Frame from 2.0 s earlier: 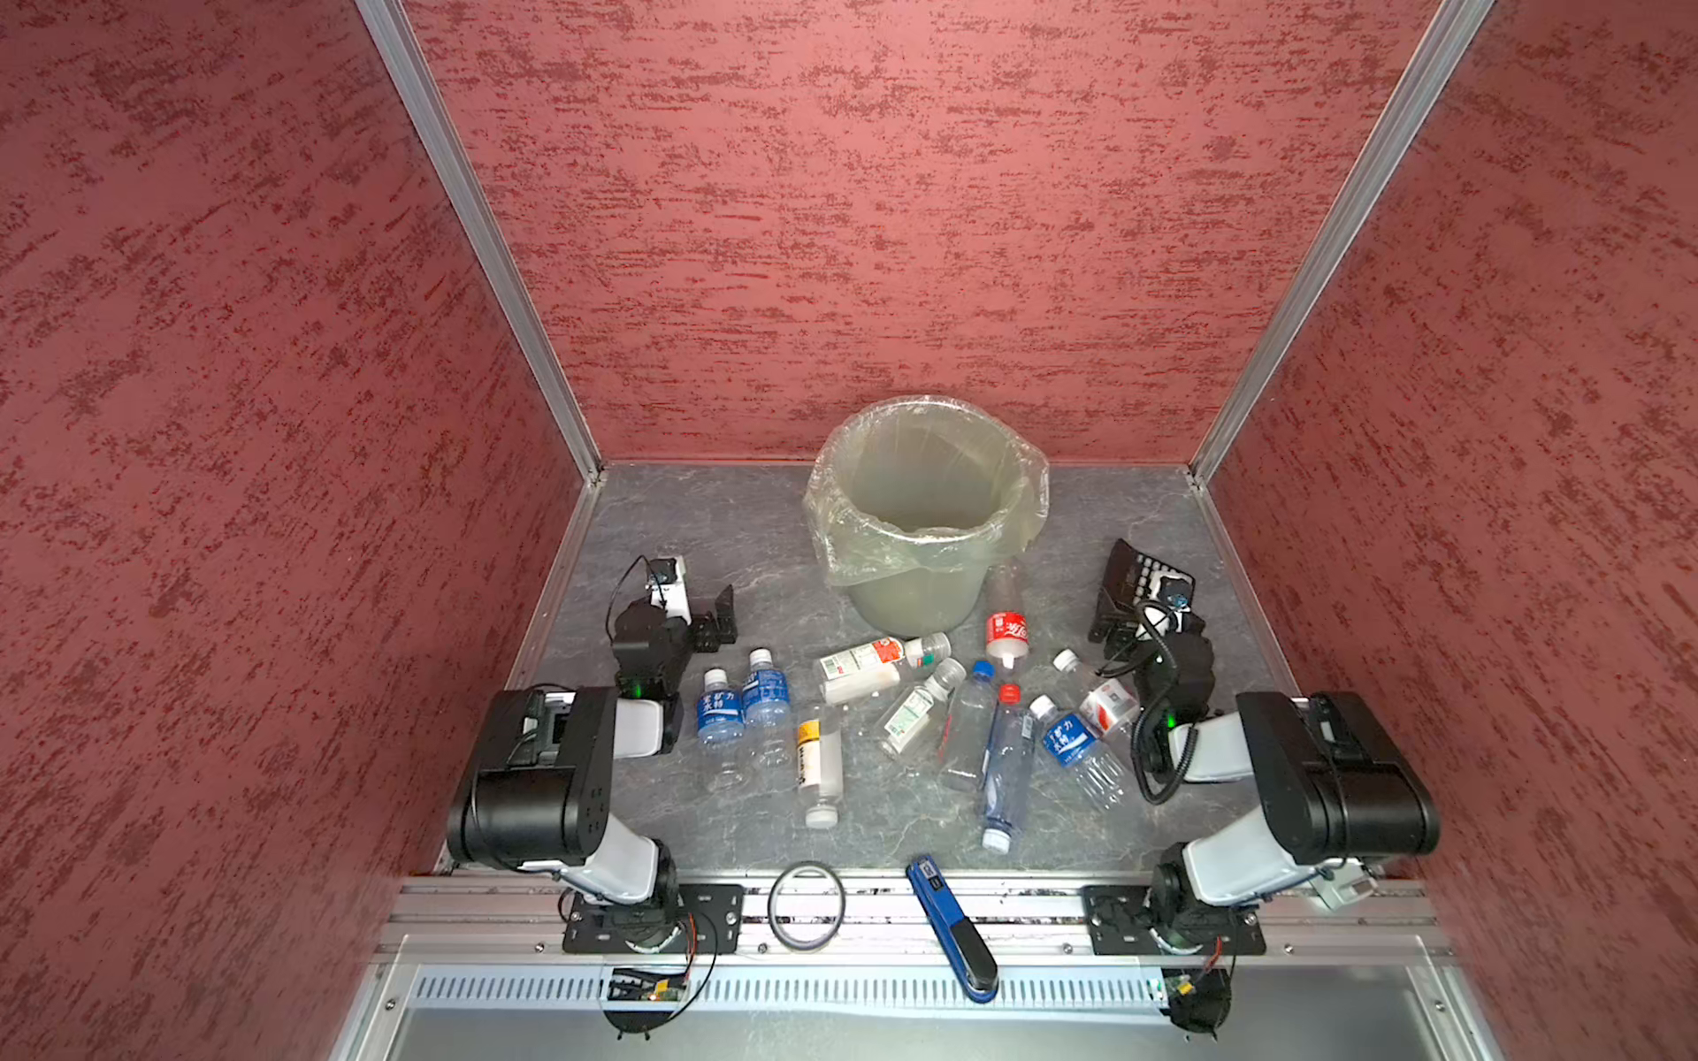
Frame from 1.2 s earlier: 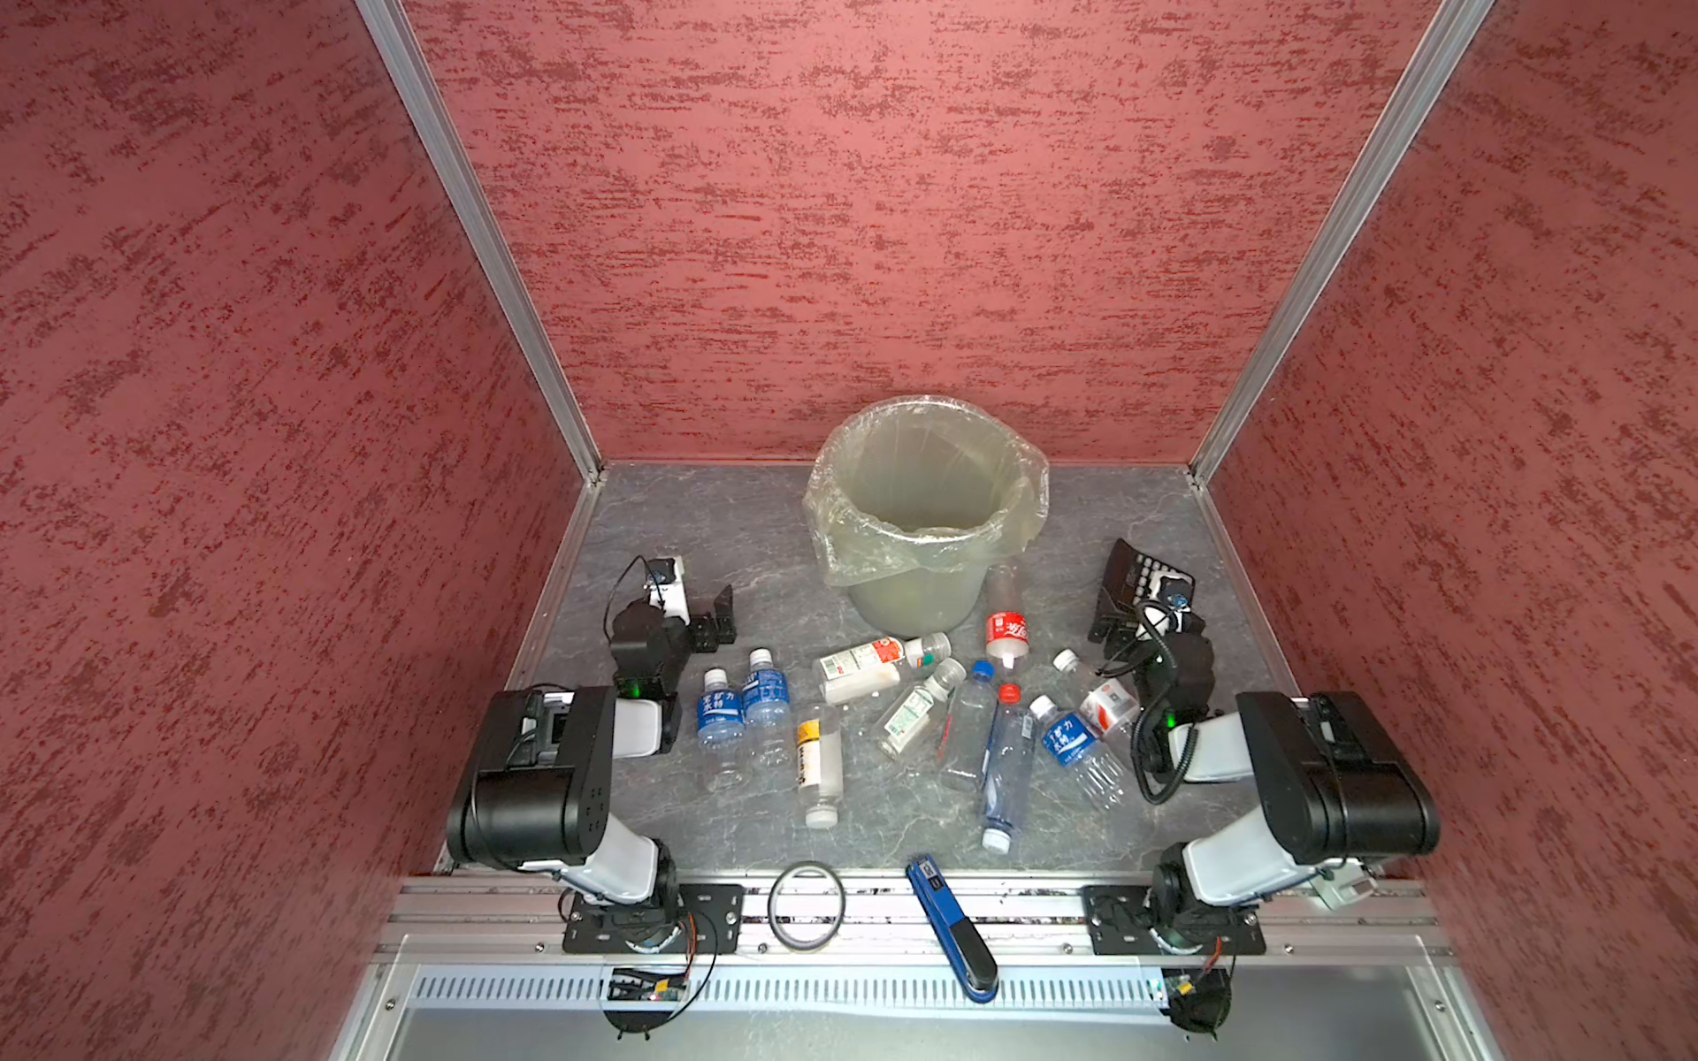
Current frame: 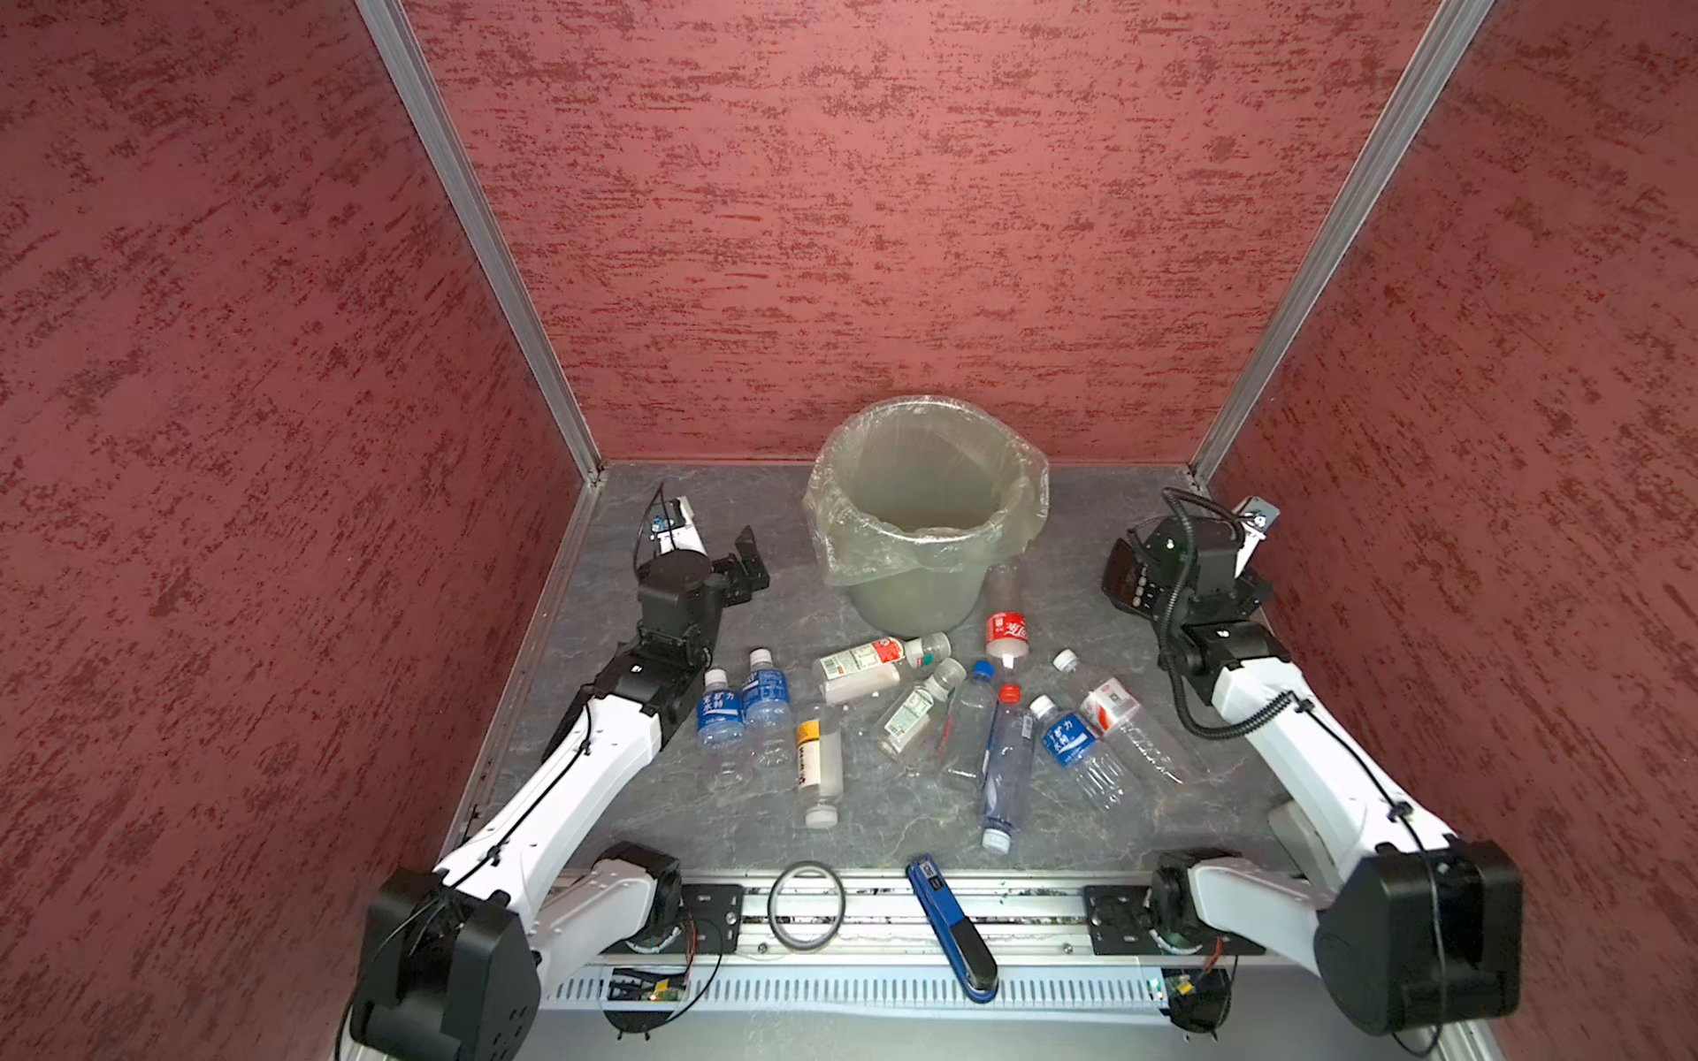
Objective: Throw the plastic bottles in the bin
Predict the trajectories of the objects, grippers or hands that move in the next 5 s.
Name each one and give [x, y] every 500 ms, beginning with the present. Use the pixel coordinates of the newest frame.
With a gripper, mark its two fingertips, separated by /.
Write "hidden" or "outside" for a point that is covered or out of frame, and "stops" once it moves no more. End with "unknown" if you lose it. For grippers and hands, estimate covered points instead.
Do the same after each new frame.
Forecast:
blue-label water bottle: [722, 729] [722, 729] [722, 729] [722, 729] [722, 728] [724, 725] [724, 724] [713, 702] [782, 606] [844, 496] hidden
blue-label water bottle: [769, 708] [769, 708] [769, 708] [769, 708] [771, 708] [776, 706] [777, 706] [769, 708] [765, 710] [741, 715] [731, 716]
robot's left gripper: [680, 548]/[748, 531] [717, 621]/[778, 605] [702, 717]/[750, 696] [688, 749]/[729, 723] [701, 748]/[743, 725] [706, 742]/[748, 717] [706, 748]/[749, 723] [712, 721]/[739, 706] [774, 635]/[806, 637] [866, 392]/[942, 392] [813, 422]/[893, 430]
robot's right gripper: [1180, 526]/[1246, 568] [1067, 606]/[1136, 622] [1037, 678]/[1099, 684] [1035, 678]/[1098, 684] [1048, 648]/[1110, 658] [1045, 641]/[1104, 650] [1043, 636]/[1101, 646] stops

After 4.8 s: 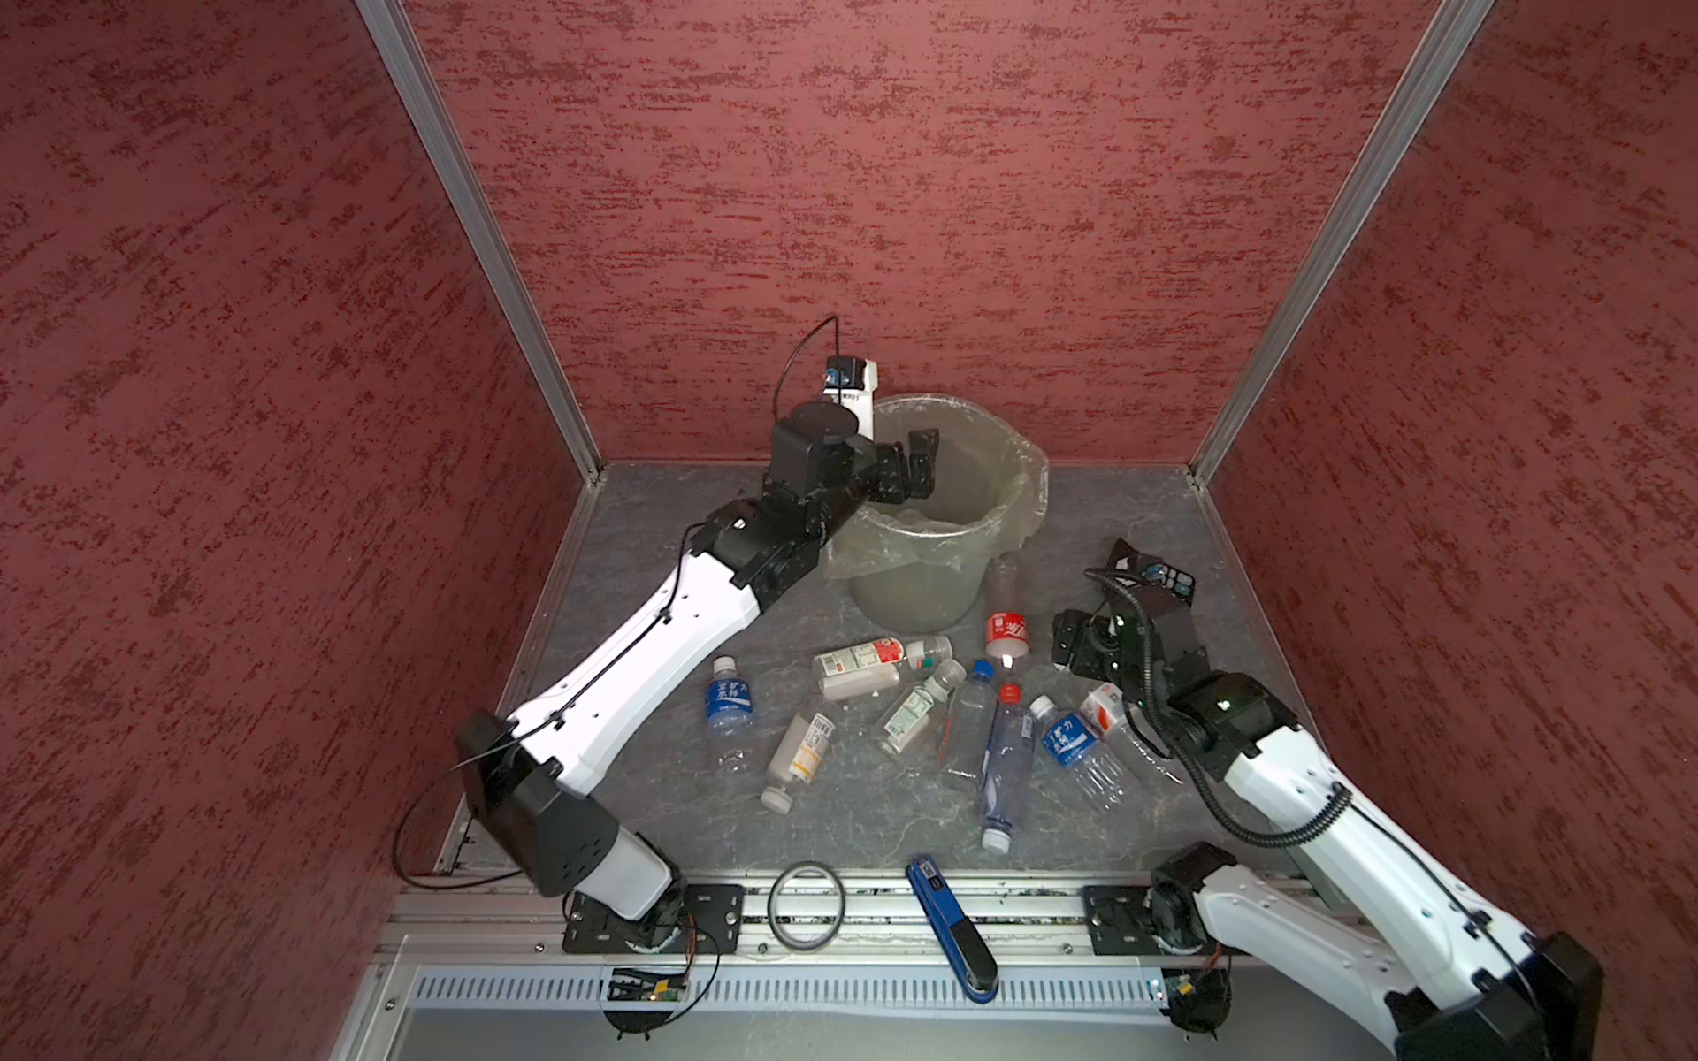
red-capped cola bottle: [1006, 626] [1006, 626] [1008, 626] [1017, 628] [1064, 594] [1114, 559] [1024, 401] [883, 538] stops
robot's left gripper: [862, 427]/[936, 433] [761, 484]/[841, 491] [700, 642]/[771, 634] [699, 679]/[767, 665] [699, 678]/[767, 663] [702, 678]/[768, 662] [703, 676]/[769, 659] [697, 680]/[762, 661] [700, 692]/[763, 673] [705, 720]/[758, 704] [712, 709]/[756, 695]
robot's right gripper: [1057, 619]/[1118, 632] [1025, 620]/[1084, 629] [995, 614]/[1049, 621] [1007, 605]/[1033, 608] [1048, 568]/[1077, 574] [1101, 550]/[1135, 556] [1001, 377]/[1058, 378] [992, 340]/[1073, 344] [1068, 424]/[1149, 432] [1046, 607]/[1116, 609] [1046, 638]/[1110, 641]

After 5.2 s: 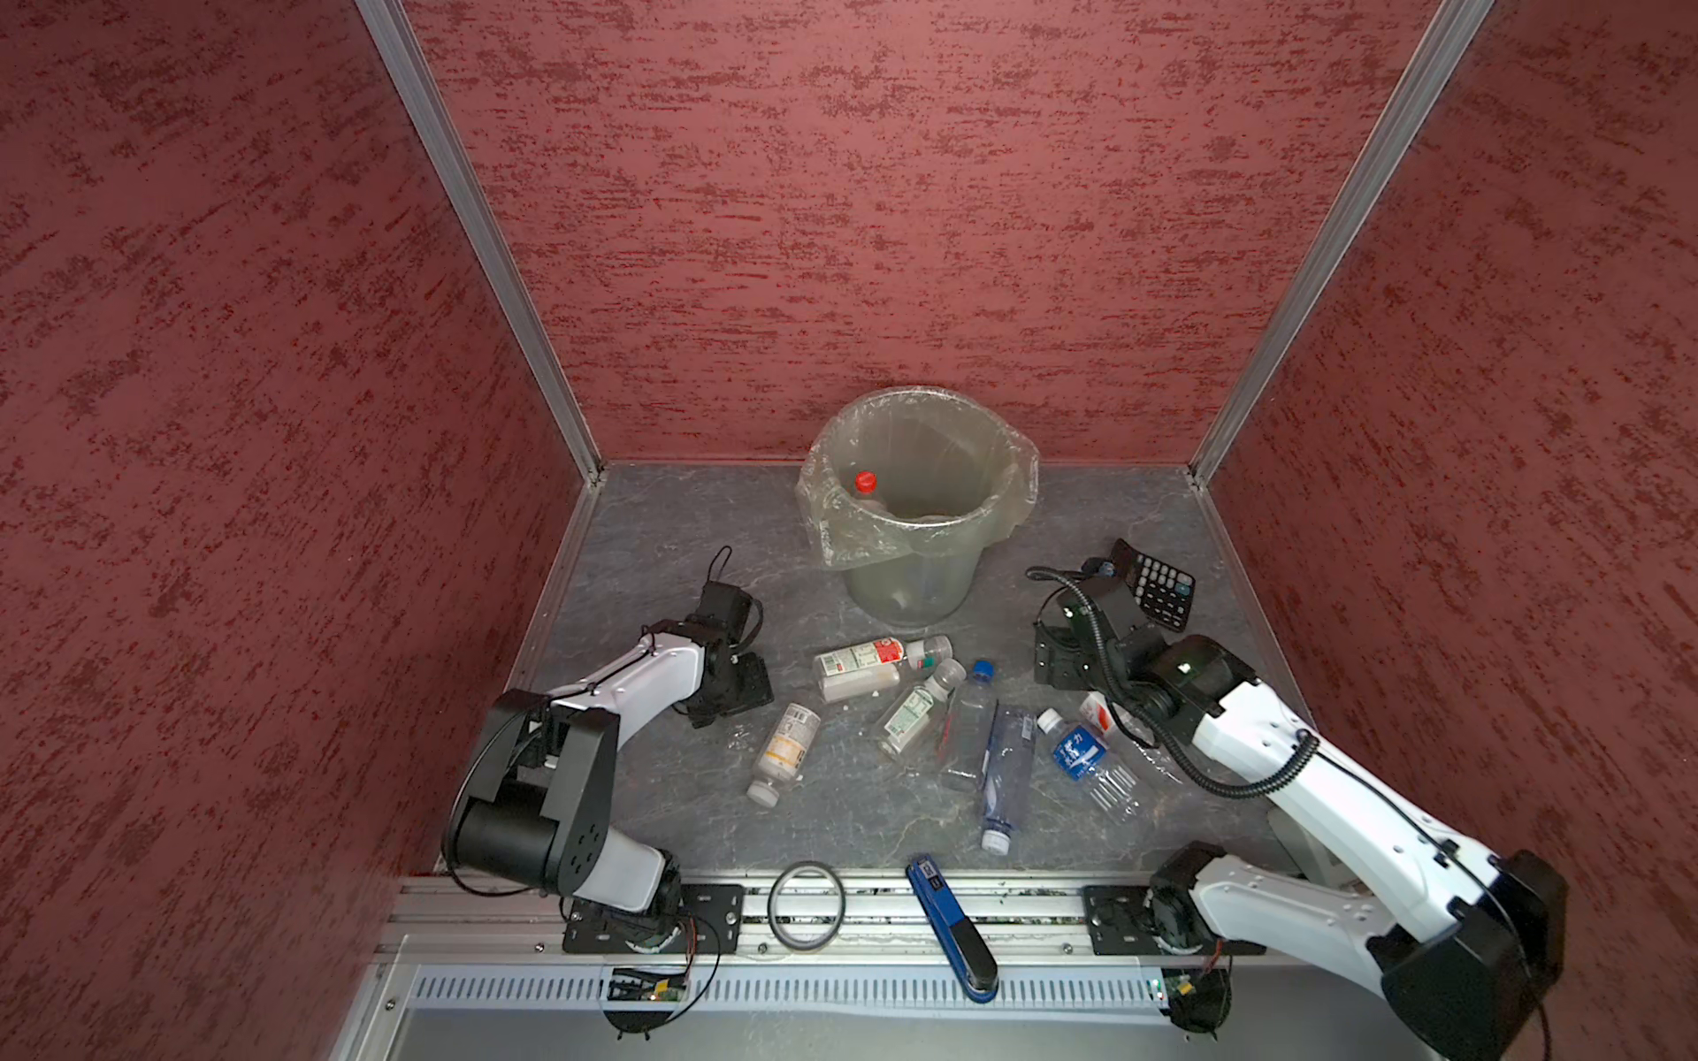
blue-label water bottle: [735, 706] [735, 675] [754, 590] [848, 481] [942, 462] hidden hidden hidden hidden hidden hidden
red-capped cola bottle: [891, 533] [891, 533] [891, 533] [891, 533] [886, 519] [878, 498] stops
bluish white-capped bottle: [1006, 777] [1006, 777] [1006, 777] [1006, 777] [1006, 777] [1006, 777] [1006, 777] [1007, 777] [1006, 775] [1006, 744] [1014, 683]
robot's left gripper: [721, 712]/[764, 697] [732, 672]/[766, 661] [738, 597]/[780, 595] [807, 420]/[872, 418] [827, 391]/[905, 394] [765, 460]/[846, 466] [741, 624]/[810, 621] [742, 638]/[810, 635] [739, 640]/[806, 636] [736, 652]/[802, 647] [737, 669]/[802, 660]
robot's right gripper: [1041, 646]/[1105, 648] [1040, 645]/[1103, 648] [1045, 643]/[1107, 648] [1047, 641]/[1110, 647] [1053, 638]/[1117, 645] [1036, 656]/[1099, 658] [984, 692]/[1041, 694] [991, 763]/[1043, 770] [987, 755]/[1034, 763] [990, 753]/[1022, 756] [979, 654]/[1017, 652]

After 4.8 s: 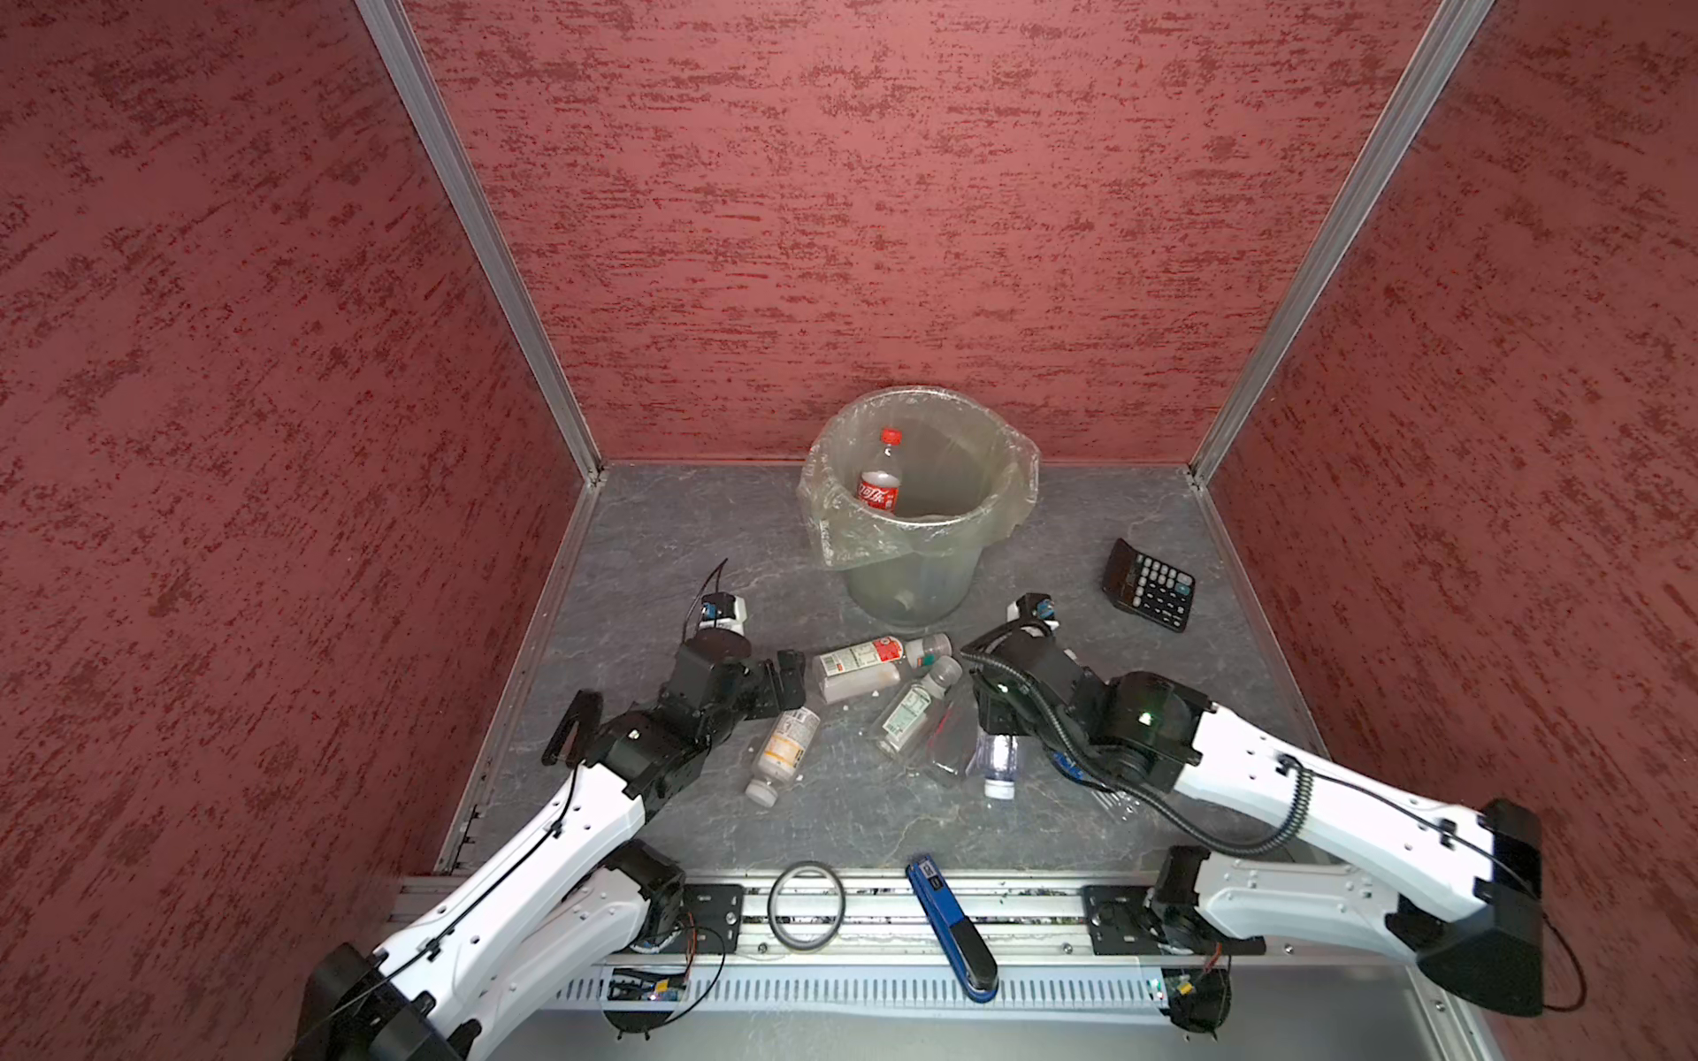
bluish white-capped bottle: [1006, 719] [1021, 594] [979, 397] [943, 485] [921, 538] stops
orange-and-white label bottle: [783, 751] [783, 751] [783, 751] [783, 751] [783, 751] [783, 751] [783, 751] [783, 751] [788, 751] [781, 721] [775, 690]
robot's left gripper: [737, 667]/[802, 659] [735, 674]/[800, 663] [732, 677]/[796, 664] [726, 689]/[791, 676] [742, 713]/[808, 707] [754, 734]/[820, 735] [760, 730]/[825, 734] [767, 735]/[824, 740] [775, 733]/[812, 736] [765, 725]/[804, 727] [757, 665]/[799, 670]
robot's right gripper: [976, 685]/[1011, 685] [998, 572]/[1046, 569] [957, 291]/[1049, 304] [988, 332]/[1084, 336] [1014, 483]/[1097, 488] [1045, 587]/[1123, 597] [1037, 643]/[1108, 653] [1031, 673]/[1095, 682] stops

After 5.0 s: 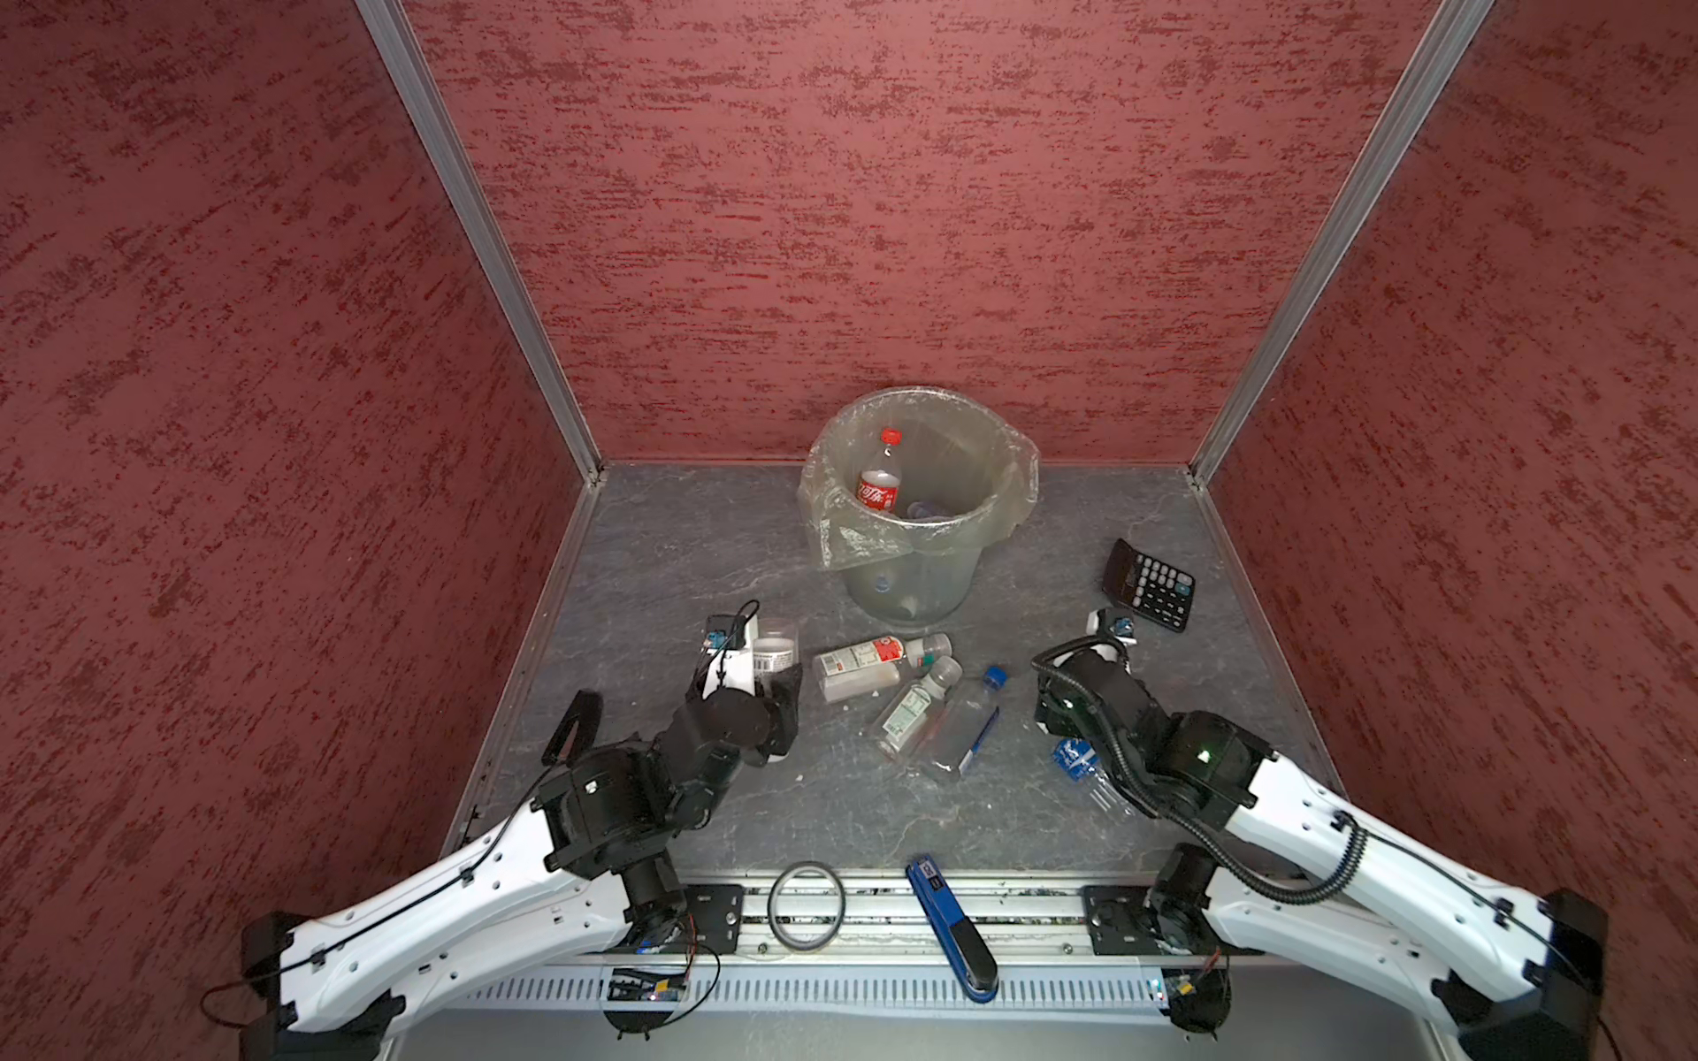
orange-and-white label bottle: [775, 690] [819, 584] [882, 469] hidden hidden hidden hidden hidden hidden hidden hidden
clear blue-capped bottle: [963, 727] [963, 727] [963, 727] [963, 727] [963, 727] [966, 727] [971, 727] [971, 724] [973, 724] [991, 683] [1018, 621]
robot's left gripper: [757, 665]/[799, 670] [815, 558]/[865, 571] [843, 347]/[922, 351] [820, 362]/[905, 375] [768, 531]/[844, 541] [731, 633]/[802, 634] [727, 651]/[797, 650] [733, 656]/[802, 655] [731, 666]/[799, 664] [737, 689]/[804, 685] [744, 695]/[810, 691]
robot's right gripper: [1040, 674]/[1095, 681] [1040, 675]/[1094, 681] [1040, 679]/[1094, 687] [1022, 681]/[1081, 689] [955, 698]/[1018, 707] [936, 707]/[997, 720] [943, 722]/[998, 725] [948, 720]/[1002, 715] [950, 732]/[994, 728] [966, 696]/[1006, 693] [997, 641]/[1040, 634]

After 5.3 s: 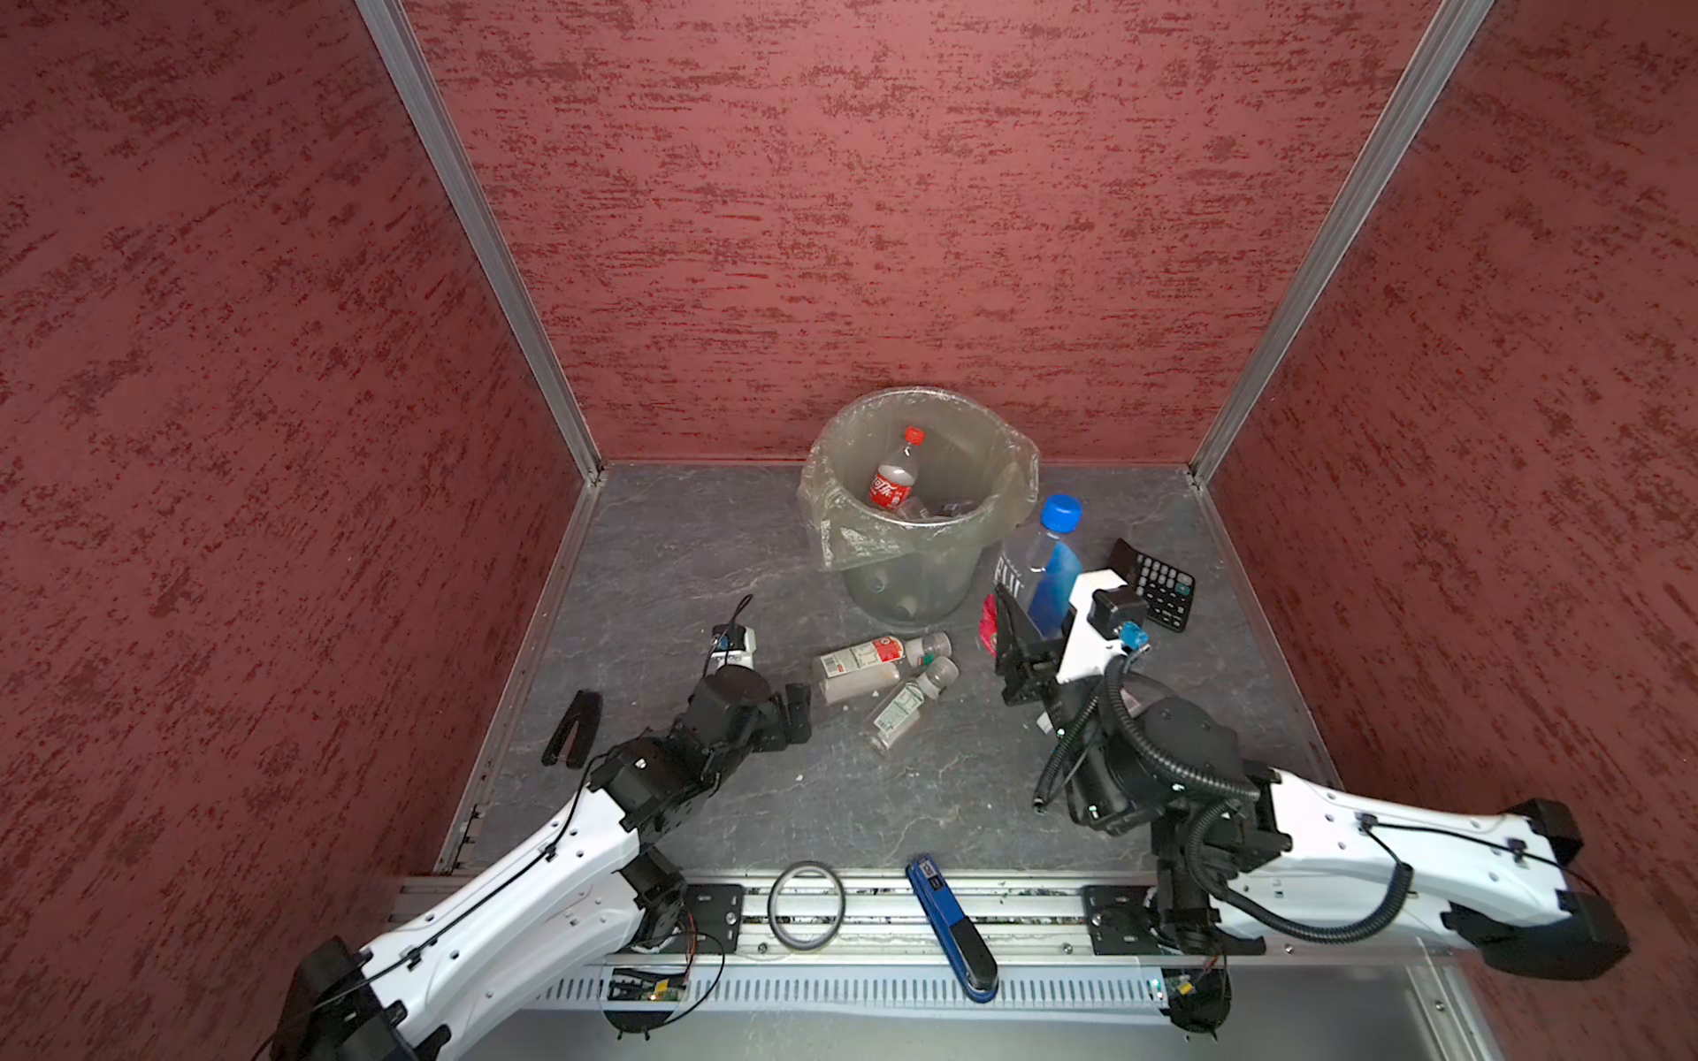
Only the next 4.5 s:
clear blue-capped bottle: [1035, 584] [1009, 415] [929, 525] [929, 525] [929, 525] [929, 525] [929, 525] [925, 522] stops
red-and-white label square bottle: [875, 666] [875, 666] [875, 666] [875, 666] [877, 664] [880, 662] [883, 659] [878, 654] [846, 668] [836, 668]
robot's left gripper: [742, 695]/[809, 691] [748, 689]/[815, 685] [748, 692]/[814, 688] [790, 652]/[854, 663] [834, 641]/[891, 662] [827, 665]/[884, 685] [821, 673]/[881, 692] [841, 659]/[889, 681] [793, 721]/[845, 735] [783, 708]/[848, 715]
robot's right gripper: [999, 589]/[1048, 581] [950, 306]/[1039, 315] [983, 359]/[1069, 359] [1014, 534]/[1089, 536] [1019, 649]/[1083, 655] [1018, 665]/[1072, 671] [1019, 664]/[1068, 670] stops

